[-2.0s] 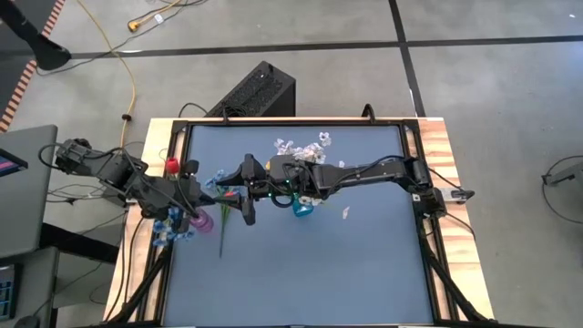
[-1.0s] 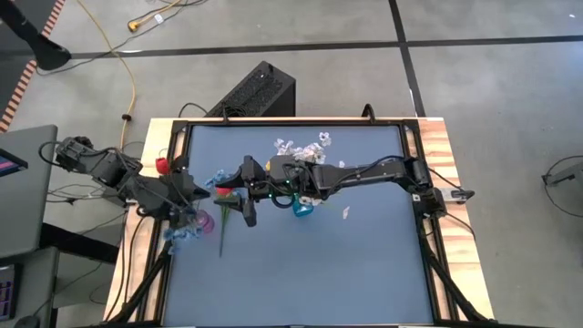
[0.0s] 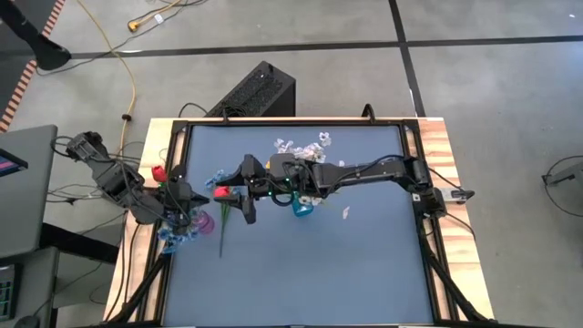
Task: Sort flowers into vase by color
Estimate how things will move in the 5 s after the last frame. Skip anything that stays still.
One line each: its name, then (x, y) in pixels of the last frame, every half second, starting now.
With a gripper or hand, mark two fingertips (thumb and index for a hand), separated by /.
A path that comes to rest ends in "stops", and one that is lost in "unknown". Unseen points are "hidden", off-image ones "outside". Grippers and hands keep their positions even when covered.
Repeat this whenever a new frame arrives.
robot's left gripper: (209, 201)/(209, 201) (206, 202)/(206, 202) (200, 197)/(198, 204) (187, 183)/(182, 196) (170, 146)/(168, 159) (170, 148)/(167, 161) (170, 151)/(167, 163) (172, 153)/(170, 165) (173, 166)/(169, 178) stops
robot's right gripper: (215, 199)/(217, 184) (215, 201)/(217, 186) (215, 203)/(216, 188) (216, 200)/(217, 185) (223, 218)/(223, 200) (254, 284)/(256, 267) (281, 323)/(289, 309) (221, 262)/(231, 255) (224, 218)/(235, 215) stops

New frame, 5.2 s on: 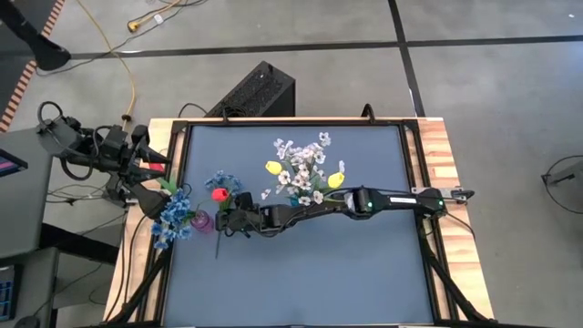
blue flower bunch: (223, 202) (223, 202) (224, 205) (226, 208) (227, 210) (225, 210) (223, 211) (220, 212) (221, 221) (224, 197) (227, 165)
robot's right gripper: (223, 216)/(232, 214) (228, 209)/(231, 208) (227, 209)/(227, 209) (231, 222)/(231, 222) (219, 225)/(224, 223) (227, 216)/(240, 213) (223, 211)/(235, 209) (224, 218)/(226, 217) (227, 224)/(227, 224) (243, 242)/(243, 242) (253, 227)/(253, 227)

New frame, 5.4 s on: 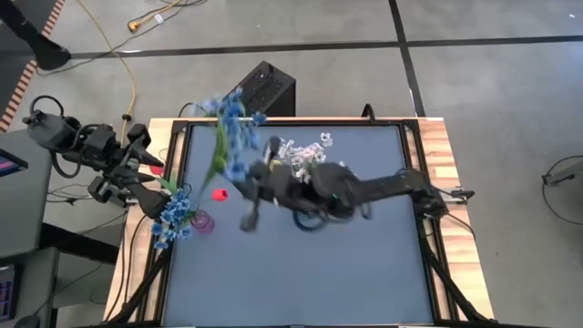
blue flower bunch: (230, 139) (219, 119) (205, 129) (209, 118) (209, 118) (209, 123) (210, 125) (212, 129) (199, 120) (177, 102) (211, 142)
robot's left gripper: (164, 167)/(157, 179) (172, 156)/(167, 164) (172, 146)/(169, 151) (175, 147)/(174, 151) (193, 167)/(193, 174) (198, 166)/(197, 173) (206, 168)/(206, 174) (206, 171)/(206, 171) (199, 162)/(199, 162) (187, 145)/(187, 145) (211, 173)/(211, 173)
robot's right gripper: (218, 166)/(218, 165) (203, 133)/(203, 133) (200, 143)/(200, 143) (202, 134)/(202, 134) (205, 131)/(205, 130) (204, 137)/(204, 137) (203, 142)/(203, 141) (203, 148)/(203, 143) (208, 150)/(210, 130) (212, 178)/(214, 154) (207, 175)/(213, 155)

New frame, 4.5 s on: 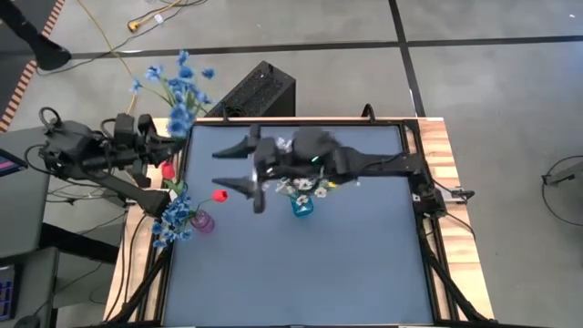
blue flower bunch: (177, 102) (211, 142) (229, 157) (224, 164) (227, 196) (204, 230) (200, 224) (200, 220) stops
red tulip: (213, 199) (213, 199) (213, 199) (213, 199) (213, 199) (213, 197) (214, 190) (213, 188) stops
human hand: outside outside (569, 35)/(571, 40) (480, 30)/(483, 36) (361, 28)/(365, 34) (291, 12)/(296, 17) outside outside (73, 46)/(87, 48) outside outside
robot's left gripper: (187, 145)/(187, 145) (211, 173)/(211, 173) (219, 178)/(219, 179) (215, 171)/(214, 179) (176, 144)/(173, 156) (176, 145)/(175, 156) (180, 155)/(178, 166) (179, 160)/(178, 170) (176, 174)/(173, 184) (158, 140)/(161, 147) (172, 165)/(176, 173)
robot's right gripper: (212, 178)/(214, 154) (207, 175)/(213, 155) (207, 184)/(210, 165) (209, 172)/(209, 170) (212, 219)/(212, 216) (199, 241)/(199, 239) (195, 221)/(196, 219) (196, 214)/(196, 212) stops

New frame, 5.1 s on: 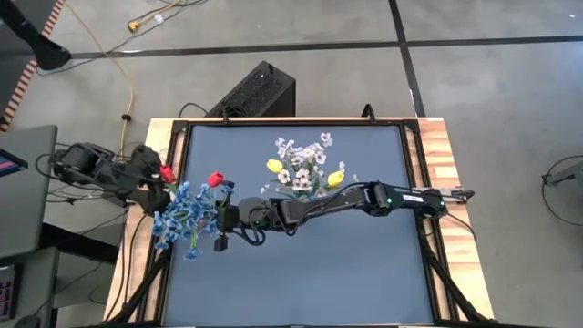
blue flower bunch: (174, 220) (174, 220) (174, 220) (175, 221) (180, 221) (185, 219) (189, 215) (190, 217) (185, 221) (181, 224) (180, 224)
red tulip: (172, 183) (172, 183) (172, 183) (177, 183) (180, 184) (181, 187) (183, 187) (183, 189) (183, 189) (181, 188) (178, 188)
robot's left gripper: (173, 172)/(176, 179) (174, 193)/(173, 202) (179, 200)/(177, 207) (186, 205)/(184, 212) (187, 204)/(185, 211) (187, 204)/(186, 211) (190, 208)/(188, 215) (190, 212)/(188, 218) (190, 211)/(188, 218) (188, 206)/(186, 213) (182, 201)/(180, 208)
robot's right gripper: (194, 212)/(195, 210) (193, 213)/(194, 211) (193, 213)/(194, 211) (195, 212)/(195, 210) (194, 214)/(194, 212) (195, 213)/(195, 211) (197, 212)/(197, 210) (198, 214)/(198, 212) (196, 215)/(198, 206) (196, 227)/(199, 209) (209, 222)/(212, 205)

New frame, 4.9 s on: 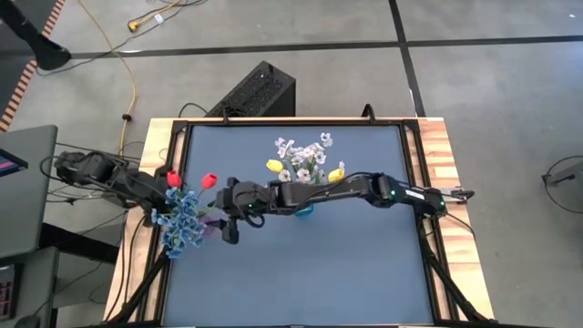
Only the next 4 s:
teal glass vase: (302, 204) (302, 204) (302, 204) (302, 204) (304, 204) (312, 202) (323, 202) stops
white flower bunch: (303, 170) (303, 170) (303, 170) (303, 170) (310, 169) (344, 165) (376, 182) stops
yellow tulip: (278, 170) (278, 170) hidden (278, 170) (289, 174) (334, 187) hidden hidden hidden
yellow tulip: (332, 179) (332, 178) (332, 182) hidden (347, 185) (368, 182) hidden hidden hidden
robot's left gripper: (183, 202)/(181, 209) (174, 194)/(172, 201) (165, 168)/(163, 176) (162, 159)/(162, 167) (160, 154)/(160, 162) (160, 151)/(160, 159) (160, 153)/(160, 160) (160, 152)/(160, 160) (159, 147)/(160, 153)
robot's right gripper: (206, 223)/(209, 206) (221, 215)/(224, 197) (260, 197)/(263, 178) (288, 201)/(290, 183) (312, 220)/(312, 218) (315, 212)/(315, 212) (310, 196)/(310, 193) (308, 162)/(309, 161) (321, 167)/(322, 161)

